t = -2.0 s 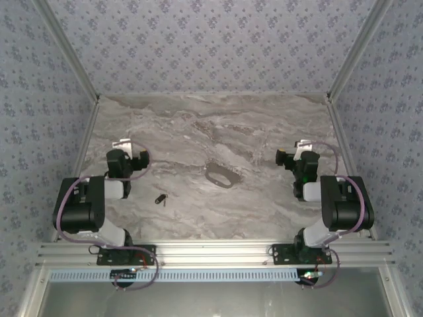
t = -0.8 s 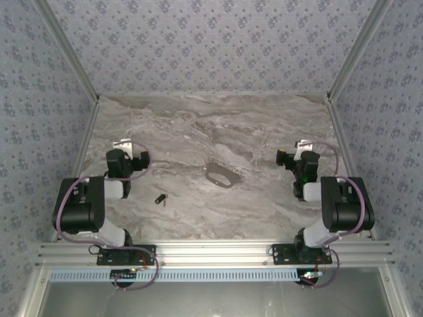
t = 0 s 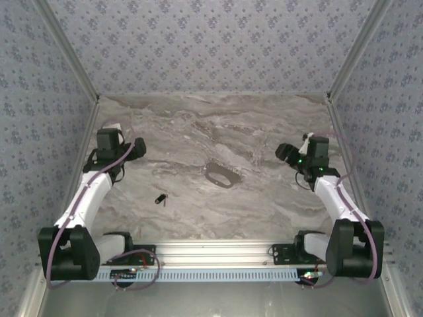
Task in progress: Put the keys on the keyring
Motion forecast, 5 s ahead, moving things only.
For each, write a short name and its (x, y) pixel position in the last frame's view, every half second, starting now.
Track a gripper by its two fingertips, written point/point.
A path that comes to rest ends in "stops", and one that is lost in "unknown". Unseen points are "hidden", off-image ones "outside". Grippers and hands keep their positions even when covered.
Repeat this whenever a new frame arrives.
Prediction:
metal plate with keyrings: (223, 174) (223, 174) (223, 174) (223, 174) (223, 174) (224, 173) (224, 160) (218, 142) (208, 141) (204, 141) (201, 142)
robot's left gripper: (116, 150)/(139, 143) (130, 167)/(150, 156) (149, 162)/(169, 153) (151, 159)/(170, 150) (151, 159)/(171, 150) (151, 157)/(171, 149) (147, 140)/(168, 130) (174, 116)/(187, 112) (201, 114)/(207, 114) (208, 120)/(212, 120) (211, 123)/(214, 123)
robot's right gripper: (279, 150)/(292, 157) (248, 177)/(258, 180) (241, 186)/(248, 187) (237, 179)/(242, 181) (238, 180)/(242, 181) (241, 179)/(241, 179) (240, 156)/(241, 157) (232, 126)/(233, 126) (221, 128)/(221, 128) (219, 127)/(219, 127) (215, 127)/(215, 127)

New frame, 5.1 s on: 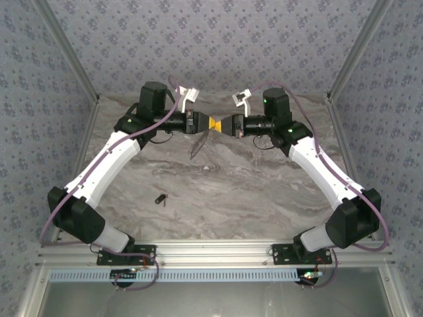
metal plate with keyrings: (200, 142) (202, 142) (202, 141) (205, 142) (207, 139) (213, 135) (221, 131) (212, 129) (217, 122) (221, 116) (208, 121)
robot's left gripper: (211, 123)/(214, 123) (213, 123)/(214, 123) (216, 121)/(216, 121) (216, 117)/(218, 118) (219, 115)/(219, 115) (220, 113)/(221, 113) (222, 110)/(222, 110) (218, 106)/(218, 106) (217, 95)/(217, 95) stops
robot's right gripper: (215, 127)/(215, 127) (215, 126)/(215, 126) (219, 122)/(219, 122) (218, 119)/(218, 119) (220, 116)/(220, 116) (221, 114)/(221, 114) (227, 105)/(227, 107) (240, 88)/(239, 91) (224, 97)/(224, 98) (221, 97)/(221, 98) (219, 97)/(219, 97)

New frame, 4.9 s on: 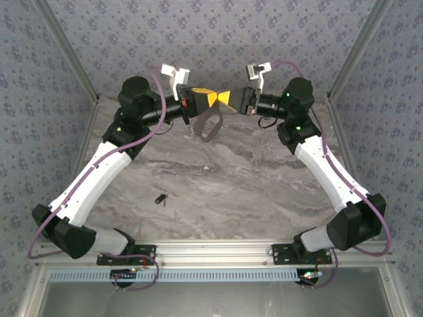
metal plate with keyrings: (208, 121) (212, 123) (217, 123) (223, 121) (227, 126) (228, 126) (228, 123) (228, 120) (226, 116) (224, 112) (222, 108)
robot's left gripper: (215, 95)/(215, 95) (213, 94)/(215, 95) (180, 99)/(201, 103) (160, 107)/(185, 105) (158, 116)/(184, 117) (155, 121)/(181, 120) (160, 114)/(185, 112) (172, 104)/(194, 101) (181, 96)/(199, 87) (186, 91)/(200, 86) (196, 86)/(205, 78)
robot's right gripper: (219, 97)/(219, 97) (219, 97)/(219, 97) (232, 99)/(232, 99) (231, 105)/(231, 105) (230, 110)/(231, 110) (230, 117)/(230, 117) (229, 115)/(229, 115) (227, 98)/(227, 98) (229, 89)/(229, 89) (230, 87)/(230, 87) (223, 87)/(223, 87)

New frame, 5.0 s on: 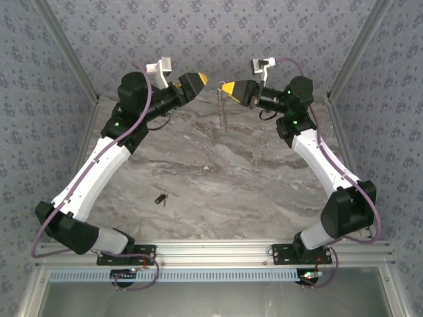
metal plate with keyrings: (222, 108) (221, 106) (212, 114) (211, 114) (214, 112) (213, 115) (199, 116) (185, 117) (175, 118) (170, 116) (165, 115)
robot's left gripper: (196, 86)/(205, 78) (205, 84)/(210, 80) (210, 88)/(212, 86) (211, 88)/(212, 87) (210, 88)/(210, 88) (203, 97)/(203, 97) (184, 102)/(184, 102) (165, 106)/(165, 106) (155, 101)/(155, 101) (154, 100)/(154, 100) (150, 97)/(150, 97)
robot's right gripper: (223, 87)/(223, 87) (218, 88)/(218, 88) (215, 90)/(215, 90) (215, 90)/(215, 90) (214, 90)/(214, 90) (229, 94)/(229, 99) (214, 146)/(219, 150) (198, 192)/(205, 190) (171, 194)/(178, 191) (168, 196)/(174, 192) (164, 196)/(170, 192)

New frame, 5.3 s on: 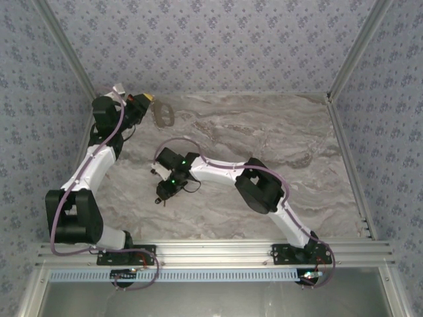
metal plate with keyrings: (163, 114) (161, 113) (162, 112) (164, 111) (166, 112) (171, 114) (175, 116) (195, 115) (210, 115) stops
key with black tag: (161, 199) (161, 200) (160, 200) (159, 201) (173, 187) (198, 162) (222, 138) (225, 113) (220, 106) (216, 105) (224, 105)
robot's left gripper: (150, 97)/(150, 97) (150, 95)/(150, 95) (150, 95)/(150, 95) (150, 95)/(150, 95) (149, 99)/(149, 99) (147, 105)/(147, 105) (161, 102)/(161, 102) (185, 90)/(185, 90) (198, 85)/(198, 85) (209, 92)/(209, 92) (207, 91)/(207, 91)
robot's right gripper: (162, 196)/(167, 192) (162, 197)/(166, 194) (161, 196)/(163, 194) (162, 197)/(162, 196) (182, 186)/(183, 186) (207, 154)/(208, 154) (226, 133)/(227, 133) (226, 109)/(227, 109) (223, 97)/(223, 97) (215, 102)/(215, 101) (229, 100)/(229, 100)

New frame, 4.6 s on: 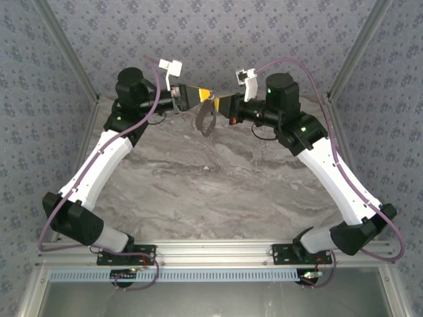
metal plate with keyrings: (206, 117) (212, 118) (210, 113) (208, 114) (209, 111) (208, 110) (206, 109) (206, 104) (206, 98) (208, 89) (208, 85)
key with black tag: (215, 106) (227, 104) (214, 99) (208, 98) (210, 99) (215, 98) (220, 97) (227, 102) (231, 102) (236, 94) (237, 84)
robot's left gripper: (209, 93)/(209, 93) (207, 91)/(207, 91) (202, 87)/(202, 87) (203, 89)/(203, 89) (202, 89)/(202, 89) (202, 88)/(202, 88) (204, 89)/(204, 89) (202, 80)/(202, 80) (201, 70)/(201, 70) (203, 60)/(203, 60) (205, 49)/(205, 49)
robot's right gripper: (216, 101)/(216, 101) (229, 100)/(230, 100) (213, 96)/(214, 96) (208, 93)/(208, 93) (211, 93)/(212, 93) (212, 97)/(212, 97) (219, 92)/(220, 92) (230, 96)/(230, 96) (233, 96)/(233, 96) (239, 90)/(239, 90) (243, 78)/(244, 78)

